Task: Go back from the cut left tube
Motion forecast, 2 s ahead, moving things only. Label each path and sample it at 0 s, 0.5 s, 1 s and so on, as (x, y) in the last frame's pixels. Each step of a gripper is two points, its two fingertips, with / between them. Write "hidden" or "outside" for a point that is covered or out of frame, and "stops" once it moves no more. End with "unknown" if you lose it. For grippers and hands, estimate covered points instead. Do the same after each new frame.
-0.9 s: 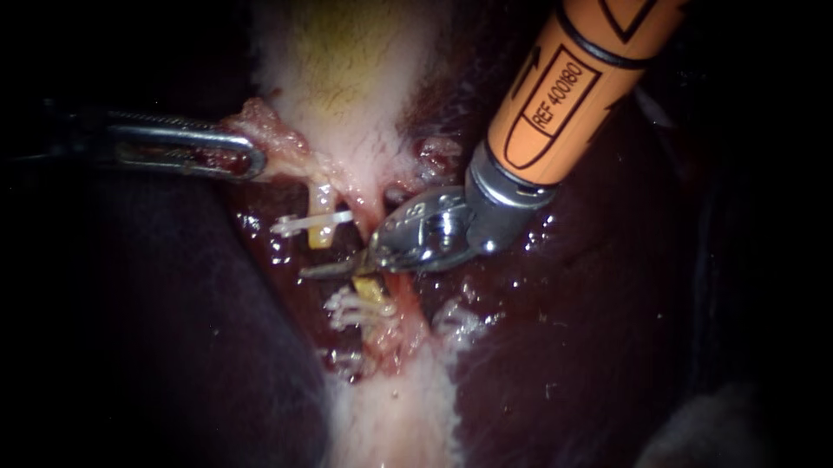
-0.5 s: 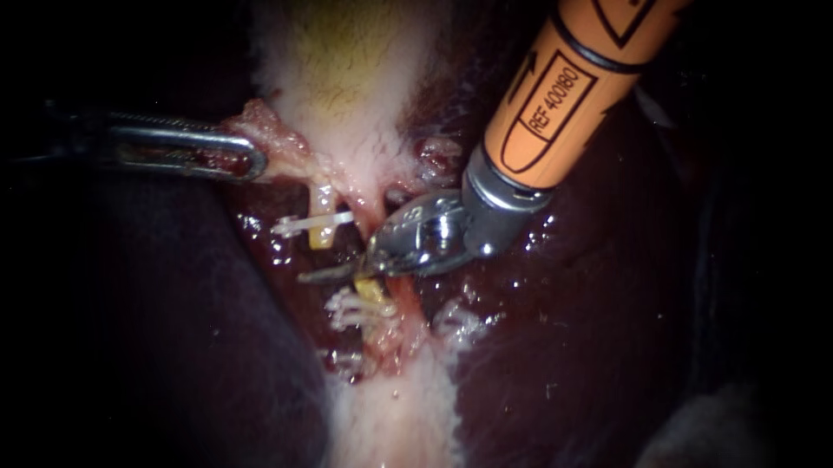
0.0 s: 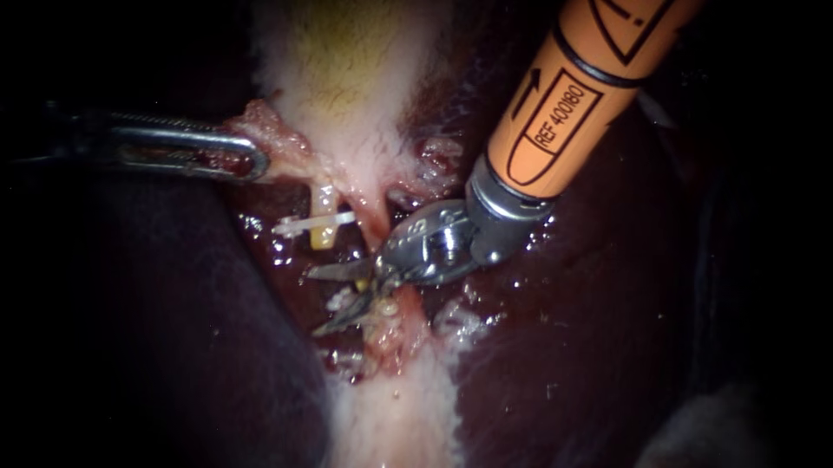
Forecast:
gallbladder with clipped tube: (344, 104) (344, 104) (345, 104) (352, 105) (368, 108)
left gripper: (265, 159)/(262, 173) (265, 159)/(262, 173) (266, 159)/(262, 173) (277, 161)/(273, 175) (314, 169)/(308, 183)
right gripper: (307, 273)/(314, 334) (383, 251)/(394, 321) (479, 243)/(487, 319) (513, 241)/(517, 314) (513, 241)/(517, 313)

